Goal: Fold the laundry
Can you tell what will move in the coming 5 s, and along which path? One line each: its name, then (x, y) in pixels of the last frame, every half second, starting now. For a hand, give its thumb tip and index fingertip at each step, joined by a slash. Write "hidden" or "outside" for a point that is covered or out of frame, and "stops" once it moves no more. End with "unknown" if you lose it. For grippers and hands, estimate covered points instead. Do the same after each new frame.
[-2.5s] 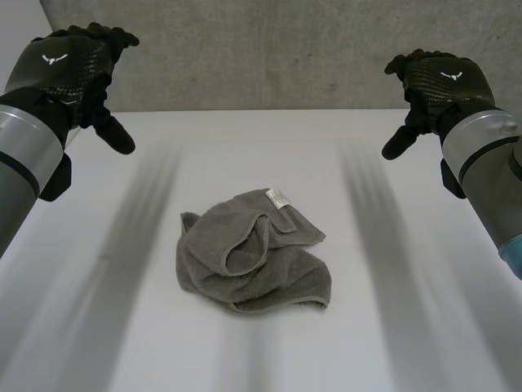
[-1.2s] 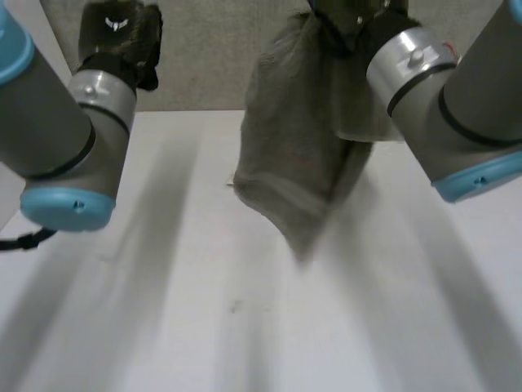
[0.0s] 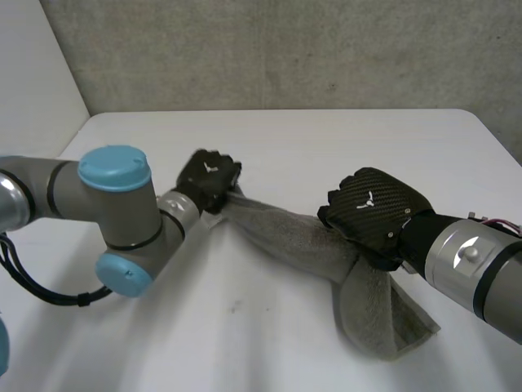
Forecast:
gray towel: (336, 265) (249, 45) (257, 209) (265, 219) (254, 222) (241, 116) (251, 174) (243, 209) (243, 207) (243, 209) (241, 205)
left robot hand: (228, 198)/(237, 183) outside (198, 218)/(209, 201) (198, 233)/(214, 209) (181, 205)/(199, 176) (135, 68)/(142, 48) (175, 190)/(184, 172) (170, 235)/(184, 213) (137, 239)/(152, 211) (166, 239)/(179, 201) (137, 223)/(146, 197)
right robot hand: (344, 240)/(323, 219) outside (313, 247)/(301, 234) (330, 217)/(295, 152) (294, 232)/(274, 203) outside (338, 185)/(327, 170) (338, 247)/(323, 223) (352, 239)/(340, 217) (350, 247)/(337, 225) (352, 235)/(339, 213)

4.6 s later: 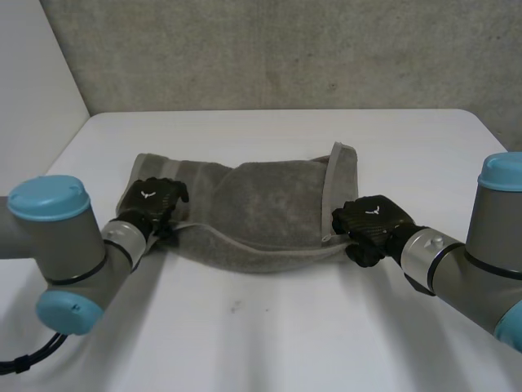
gray towel: (243, 210) (241, 203) (242, 199) (256, 112) (265, 79) (264, 141) (263, 204) (265, 205) (267, 206) (267, 204) (255, 192)
left robot hand: (171, 239)/(184, 199) (129, 219)/(136, 197) (114, 159)/(123, 136) outside outside outside (159, 219)/(171, 195) (155, 219)/(168, 195) (151, 219)/(164, 195) (144, 210)/(158, 185) (127, 166)/(142, 141)
right robot hand: (350, 249)/(337, 227) (352, 232)/(340, 209) (380, 149)/(363, 126) outside outside outside (337, 256)/(321, 238) (357, 258)/(342, 240) (378, 259)/(364, 242) (399, 250)/(387, 233) (426, 201)/(412, 175)

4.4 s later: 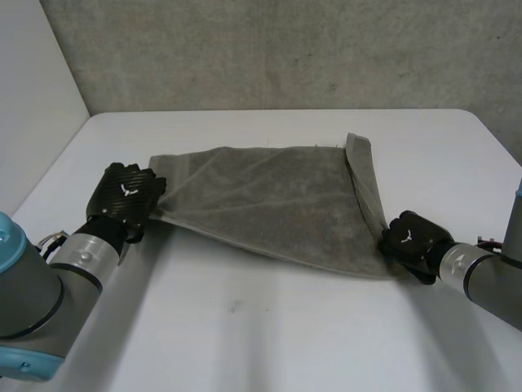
gray towel: (269, 207) (257, 195) (245, 183) (248, 216) (248, 237) (245, 233) (237, 225) (241, 186) (257, 218) (260, 206) (262, 197)
left robot hand: (148, 219)/(162, 194) (131, 175)/(145, 150) (114, 131)/(128, 105) (117, 169)/(130, 147) (121, 186)/(133, 166) (119, 173)/(130, 154) (111, 173)/(121, 156) (99, 158)/(113, 136) (141, 181)/(148, 167) (145, 199)/(154, 179) (147, 217)/(157, 193)
right robot hand: (394, 260)/(382, 244) (421, 211)/(407, 187) (448, 162)/(432, 129) (427, 220)/(405, 176) (364, 293)/(335, 237) (310, 299)/(287, 247) (321, 254)/(314, 234) (405, 146)/(392, 125) (371, 170)/(361, 152) (359, 211)/(345, 191) (354, 243)/(337, 223)

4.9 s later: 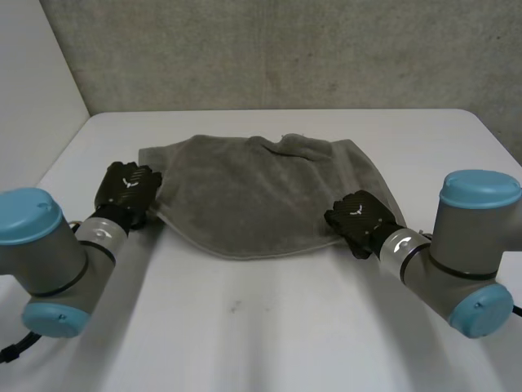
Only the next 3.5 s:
gray towel: (263, 196) (261, 201) (259, 207) (266, 245) (268, 243) (268, 240) (312, 240) (307, 238)
left robot hand: (148, 213)/(158, 189) (140, 232)/(152, 209) (132, 250)/(147, 229) (126, 236)/(137, 218) (141, 206)/(156, 180) (126, 216)/(143, 162) (119, 218)/(136, 152) (116, 215)/(133, 147)
right robot hand: (349, 243)/(331, 223) (375, 243)/(358, 224) (401, 243)/(386, 224) (404, 243)/(392, 227) (376, 199)/(361, 172) (410, 242)/(388, 196) (480, 226)/(476, 179) (346, 211)/(337, 184)

